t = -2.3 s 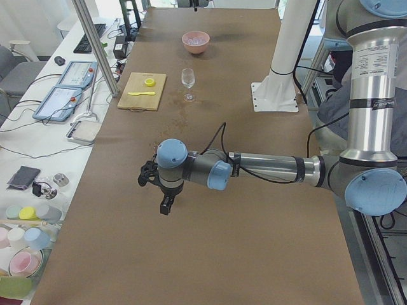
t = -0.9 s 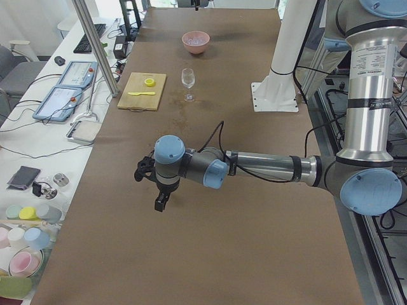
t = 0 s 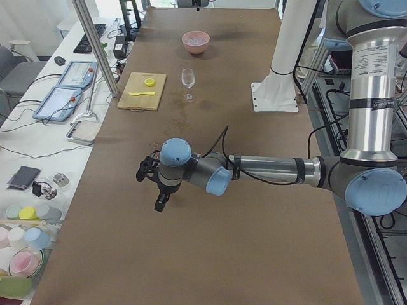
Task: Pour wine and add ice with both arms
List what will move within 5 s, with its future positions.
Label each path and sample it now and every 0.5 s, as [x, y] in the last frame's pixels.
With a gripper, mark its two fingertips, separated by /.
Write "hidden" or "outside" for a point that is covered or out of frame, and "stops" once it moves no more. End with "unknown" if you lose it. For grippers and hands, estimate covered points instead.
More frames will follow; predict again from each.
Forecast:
robot's left gripper: [161, 208]/[171, 188] [159, 198]/[169, 179] [162, 183]/[170, 166] [155, 179]/[164, 160] [156, 186]/[164, 167] [156, 187]/[166, 169] [152, 176]/[163, 160] [154, 181]/[164, 163] [155, 181]/[165, 164] [157, 184]/[167, 169] [156, 183]/[165, 169]

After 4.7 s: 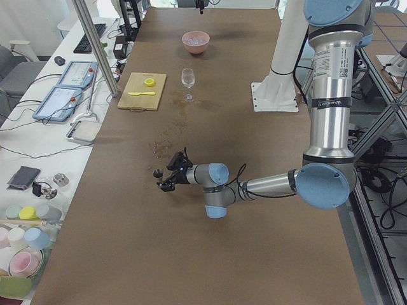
steel jigger: [160, 179] [160, 179] [160, 179] [160, 179] [160, 179] [160, 176] [161, 161] [161, 145] [165, 119] [168, 94] [174, 81]
robot's left gripper: [157, 184]/[167, 169] [154, 183]/[163, 168] [152, 186]/[160, 171] [152, 188]/[160, 174] [153, 188]/[161, 174] [153, 185]/[159, 176] [155, 177]/[157, 174] [159, 151]/[161, 148] [161, 114]/[163, 111] [167, 94]/[169, 91] [171, 83]/[173, 81]

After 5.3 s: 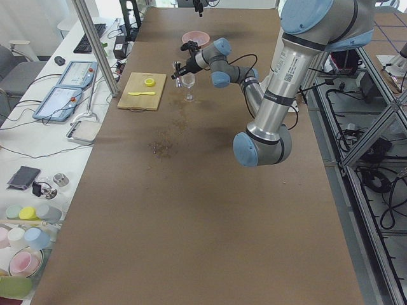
steel jigger: [177, 74] [182, 74] [185, 75] [185, 75] [185, 76] [184, 76] [183, 75] [181, 75] [180, 78] [168, 100] [158, 131]
robot's left gripper: [172, 78]/[175, 77] [177, 77]/[180, 77] [181, 80]/[184, 81] [181, 80]/[184, 81] [180, 78]/[183, 80] [180, 76]/[182, 79] [178, 77]/[181, 80] [176, 76]/[179, 79] [175, 79]/[177, 81] [164, 99]/[166, 99] [148, 137]/[151, 135]

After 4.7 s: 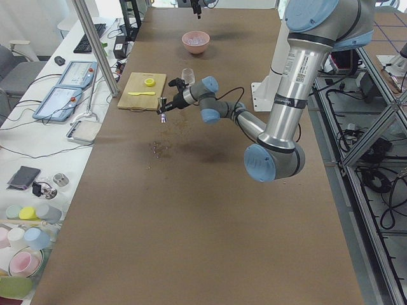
steel jigger: [163, 110] [156, 145] [159, 157] [165, 166] [172, 174] [174, 176] [175, 177] [175, 177] [175, 177] hidden hidden
robot's left gripper: [158, 112]/[161, 111] [148, 149]/[151, 147] [158, 169]/[161, 166] [166, 176]/[169, 172] [170, 178]/[173, 175] [170, 180]/[175, 174] [170, 185]/[180, 171] [177, 191]/[187, 176] [189, 196]/[200, 181] [169, 199]/[178, 180] [147, 197]/[153, 175]

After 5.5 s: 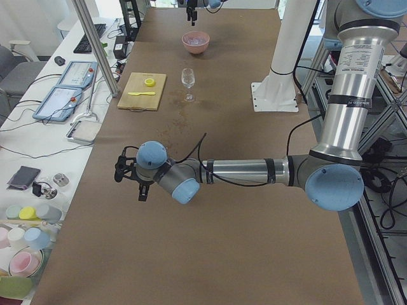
clear ice cube: [196, 42] [196, 42] [196, 42] [196, 42] [196, 42] [196, 42] [195, 42] [194, 43] [190, 47] [188, 52] [188, 58]
robot's left gripper: [142, 196]/[146, 174] [144, 204]/[150, 183] [145, 206]/[151, 185] stops
robot's right gripper: [193, 29]/[189, 24] [196, 37]/[193, 32] [198, 42]/[196, 37] [198, 45]/[196, 41] [197, 46]/[195, 43] [196, 47]/[195, 43] [196, 46]/[195, 44] [194, 44]/[193, 42] [188, 44]/[188, 42] [188, 58]/[189, 56] [186, 65]/[188, 64]

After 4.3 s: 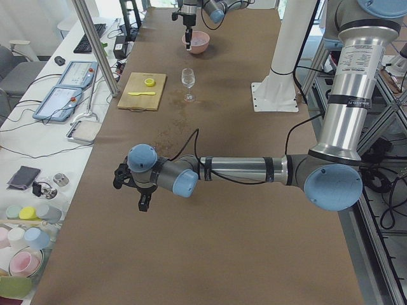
clear ice cube: [188, 50] [188, 56] [188, 62] [188, 68] [188, 73] [188, 79] [188, 84] stops
robot's right gripper: [187, 50]/[188, 49] [187, 62]/[188, 61] [186, 68]/[188, 66] [186, 69]/[187, 68] [183, 69]/[187, 66] [187, 59]/[190, 56] [188, 39]/[189, 36] [189, 24]/[188, 20] [190, 19]/[187, 15] [187, 18]/[185, 14] [187, 21]/[184, 16]

